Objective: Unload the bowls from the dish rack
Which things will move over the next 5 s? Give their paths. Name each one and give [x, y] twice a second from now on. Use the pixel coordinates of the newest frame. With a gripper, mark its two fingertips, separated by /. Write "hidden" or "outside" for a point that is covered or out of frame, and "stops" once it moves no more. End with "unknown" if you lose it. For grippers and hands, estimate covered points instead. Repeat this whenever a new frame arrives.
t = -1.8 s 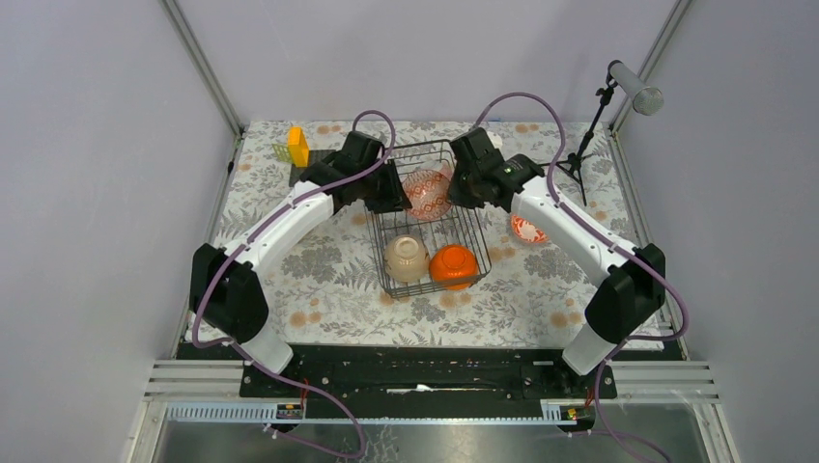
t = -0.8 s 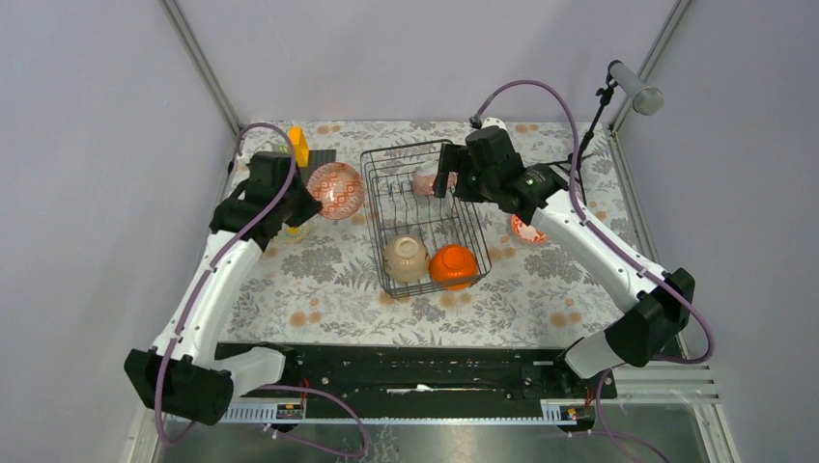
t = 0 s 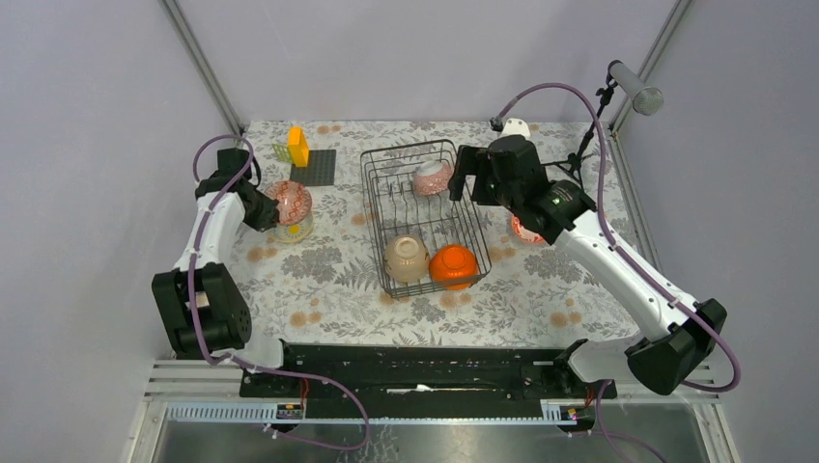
robot's left gripper: [275, 223]/[275, 223] [283, 231]/[284, 230] [275, 235]/[278, 231] [268, 245]/[278, 230] [269, 239]/[273, 233] [269, 242]/[273, 234] [288, 237]/[300, 217] [335, 229]/[361, 208] [345, 232]/[373, 217] [349, 233]/[376, 217] [356, 242]/[382, 225]
robot's right gripper: [451, 183]/[489, 185] [461, 186]/[501, 187] [467, 185]/[508, 186] [469, 187]/[509, 188] [469, 187]/[509, 188] [469, 188]/[509, 188] [443, 196]/[480, 188] [432, 218]/[445, 184] [424, 198]/[427, 162] [449, 193]/[450, 159] [446, 194]/[443, 160]

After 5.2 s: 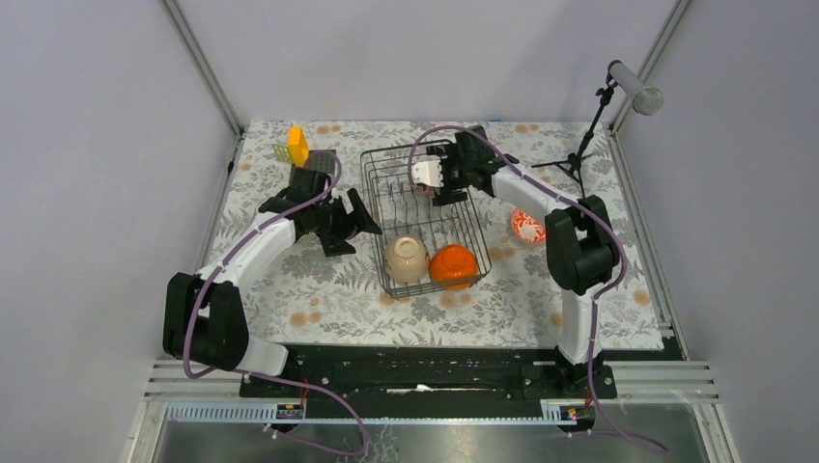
pink bowl with dark leaf-patterned inside: [433, 178] [433, 178] hidden hidden hidden [427, 168] [425, 170] [425, 170] [425, 170] [422, 168] [421, 164]
robot's right gripper: [445, 191]/[441, 157] [441, 190]/[434, 158] [438, 190]/[430, 163] [437, 186]/[430, 163] [437, 180]/[431, 157] [432, 172]/[431, 148] [420, 147]/[425, 125] [421, 158]/[427, 135] [423, 159]/[428, 139] [423, 154]/[424, 149] [426, 150]/[426, 150]

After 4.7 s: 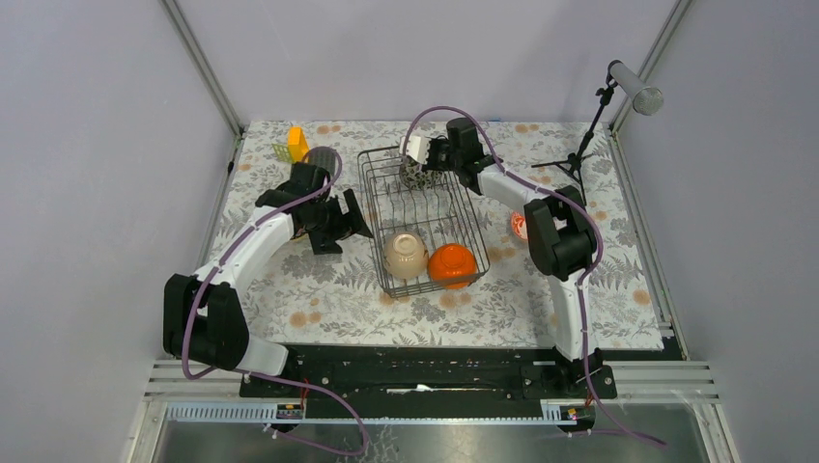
pink bowl with dark leaf-patterned inside: [421, 166] [421, 162] [410, 150] [407, 162] [414, 189] [415, 187] [419, 191] [420, 194] [420, 196] [394, 188] [321, 175]
robot's left gripper: [342, 249]/[371, 235] [344, 237]/[373, 223] [344, 233]/[373, 219] [347, 210]/[374, 196] [368, 192]/[391, 180] [387, 191]/[402, 185] [397, 192]/[402, 190] [398, 197]/[404, 194] [401, 201]/[401, 201] [387, 200]/[387, 200] [295, 185]/[295, 184]
robot's right gripper: [424, 150]/[424, 150] [429, 142]/[429, 142] [426, 127]/[426, 127] [427, 139]/[427, 139] [436, 179]/[436, 179] [440, 185]/[440, 185] [443, 188]/[443, 188] [443, 191]/[443, 191] [435, 189]/[448, 188] [429, 174]/[466, 171] [435, 179]/[473, 175]

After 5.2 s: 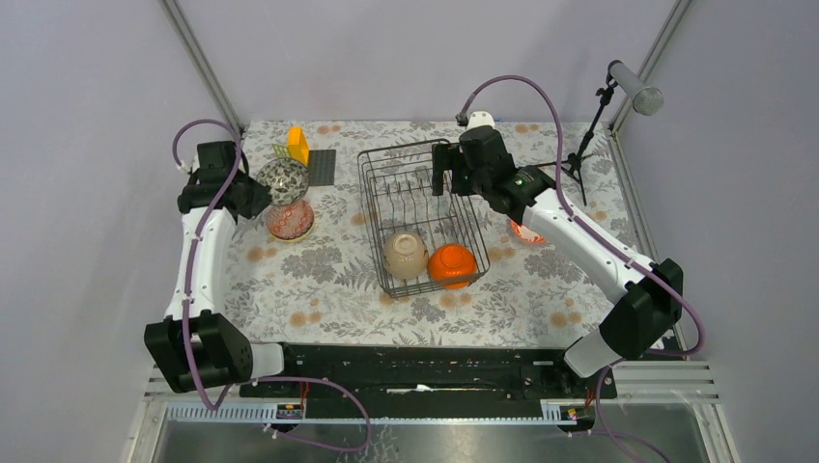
pink bowl with dark leaf-patterned inside: [282, 182] [279, 199] [285, 206] [289, 212] [292, 215] [292, 215] hidden hidden hidden hidden hidden
robot's left gripper: [267, 201]/[267, 200] [265, 219]/[265, 219] [272, 224]/[272, 224] [275, 237]/[279, 229] [273, 240]/[286, 216] [334, 221]/[359, 200] [367, 234]/[394, 224] [362, 244]/[390, 235] [360, 245]/[388, 236] [356, 243]/[386, 231] [352, 234]/[381, 220]
robot's right gripper: [434, 180]/[471, 176] [430, 180]/[467, 176] [428, 181]/[465, 177] [428, 181]/[465, 177] [418, 191]/[452, 187] [422, 226]/[455, 220] [447, 254]/[470, 245] [447, 257]/[463, 248] [433, 250]/[458, 235] [409, 247]/[435, 229] [403, 247]/[429, 231]

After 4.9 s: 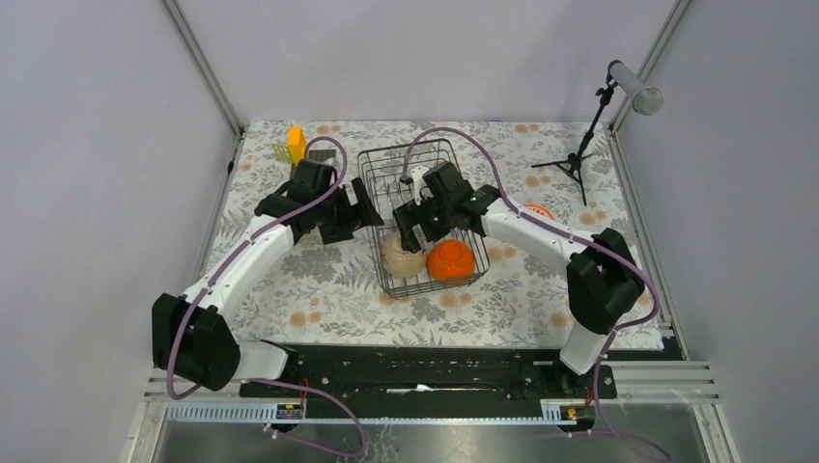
beige bowl: [404, 255] [405, 251] [406, 249] [406, 247] [404, 247] [402, 247] [407, 242] [414, 236] [421, 231] stops
robot's left gripper: [353, 235]/[382, 222] [352, 231]/[379, 222] [357, 229]/[384, 220] [377, 223]/[396, 217] [383, 231]/[394, 228] [383, 229]/[394, 227] [384, 226]/[394, 223] stops
robot's right gripper: [403, 247]/[430, 230] [412, 241]/[433, 233] [408, 231]/[435, 226] [407, 234]/[434, 236] [405, 234]/[429, 242] [400, 234]/[422, 243] [404, 228]/[426, 236] [413, 221]/[436, 226] [418, 215]/[441, 217] [412, 224]/[436, 223] [413, 210]/[438, 207]

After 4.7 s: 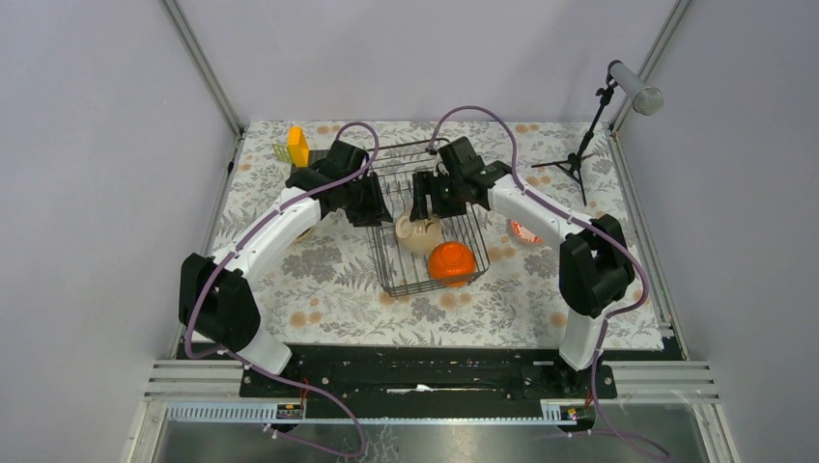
robot's left gripper: [381, 223]/[391, 219] [378, 221]/[388, 218] [373, 227]/[384, 224] [369, 229]/[381, 225] [367, 232]/[378, 229] [366, 232]/[378, 229] [367, 232]/[378, 229] [381, 224]/[391, 221] [387, 233]/[396, 230] stops
robot's right gripper: [412, 218]/[437, 216] [420, 206]/[446, 202] [418, 214]/[445, 209] [414, 220]/[442, 215] [408, 228]/[439, 223] [402, 231]/[430, 227] [401, 236]/[427, 233] [408, 235]/[430, 234] [407, 230]/[425, 229] [408, 232]/[420, 231] [409, 230]/[413, 229]

